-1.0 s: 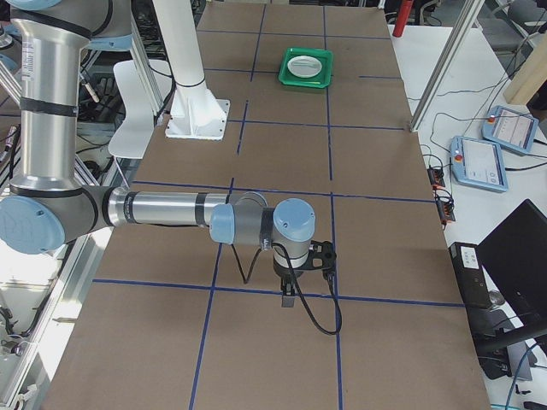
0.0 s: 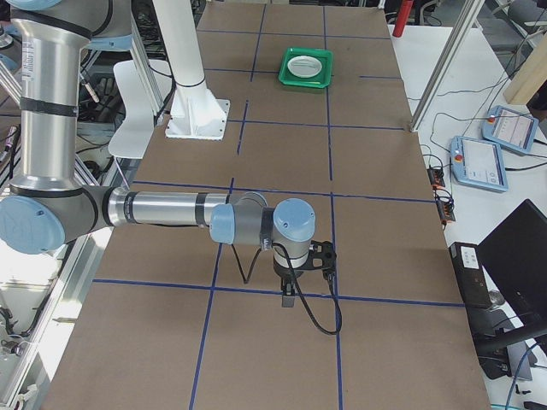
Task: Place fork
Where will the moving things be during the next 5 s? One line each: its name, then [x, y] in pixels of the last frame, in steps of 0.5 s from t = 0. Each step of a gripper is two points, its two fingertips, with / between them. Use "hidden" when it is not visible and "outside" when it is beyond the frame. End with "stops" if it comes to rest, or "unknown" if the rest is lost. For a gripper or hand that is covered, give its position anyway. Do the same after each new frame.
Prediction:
pale plastic fork: [306, 65] [306, 65] [306, 65] [306, 65] [306, 65] [306, 65] [306, 64] [307, 62] [312, 53] [314, 49] [316, 45]
right gripper: outside outside [306, 52]/[306, 50] [305, 57]/[305, 54] [303, 62]/[303, 60] [302, 66]/[302, 63] [302, 66]/[302, 64] [303, 63]/[303, 62] [308, 54]/[308, 53] [310, 51]/[310, 49] [311, 47]/[311, 45]

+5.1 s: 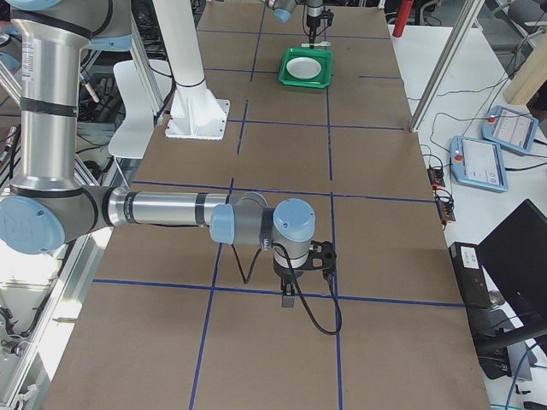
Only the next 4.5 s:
pale plastic fork: [316, 44] [313, 49] [310, 54] [310, 56] stops

